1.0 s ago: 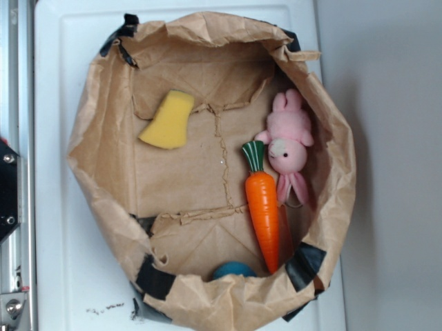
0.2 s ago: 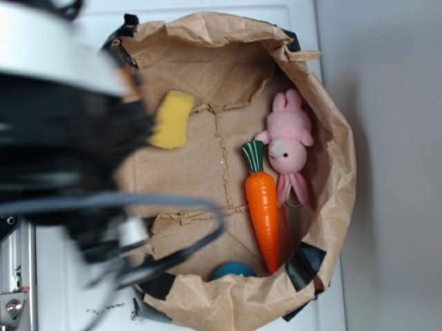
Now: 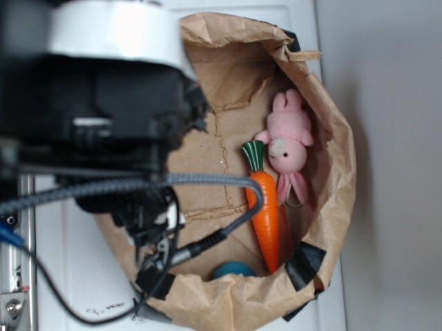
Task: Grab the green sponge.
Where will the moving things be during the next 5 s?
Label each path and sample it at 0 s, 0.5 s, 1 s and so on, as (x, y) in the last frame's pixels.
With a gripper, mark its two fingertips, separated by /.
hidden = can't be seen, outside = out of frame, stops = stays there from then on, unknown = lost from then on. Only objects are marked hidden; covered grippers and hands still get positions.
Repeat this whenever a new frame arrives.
yellow and green sponge: hidden hidden (169, 121) (165, 130) (161, 140) (162, 145) (162, 146) (162, 146) (161, 156) (159, 167) (153, 173)
robot's right gripper: (124, 129)/(162, 227) (130, 128)/(169, 226) (188, 117)/(225, 185) (199, 121)/(230, 177) (205, 117)/(232, 160) (186, 121)/(213, 169) (156, 100)/(197, 156) (166, 102)/(207, 152) (179, 124)/(214, 171) (186, 144)/(206, 172) (162, 128)/(201, 171)

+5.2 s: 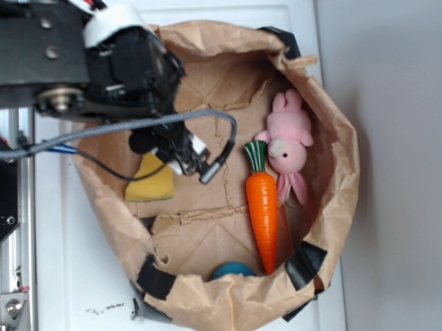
yellow and green sponge: (151, 175) (151, 175) (151, 175) (151, 175) (151, 175) (151, 175) (138, 173) (119, 169) (100, 163) (93, 154) (143, 140)
brown paper bag: (213, 171) (213, 172) (212, 172) (212, 172) (212, 172) (212, 172) (209, 176) (207, 178) (204, 177) (203, 175) (208, 174)
robot's right gripper: (143, 118)/(194, 167) (134, 116)/(189, 166) (129, 143)/(188, 183) (142, 160)/(201, 193) (144, 160)/(200, 195) (139, 157)/(194, 193) (117, 168)/(168, 204) (83, 175)/(118, 206) (71, 166)/(91, 184) (55, 166)/(68, 176) (129, 148)/(147, 158)

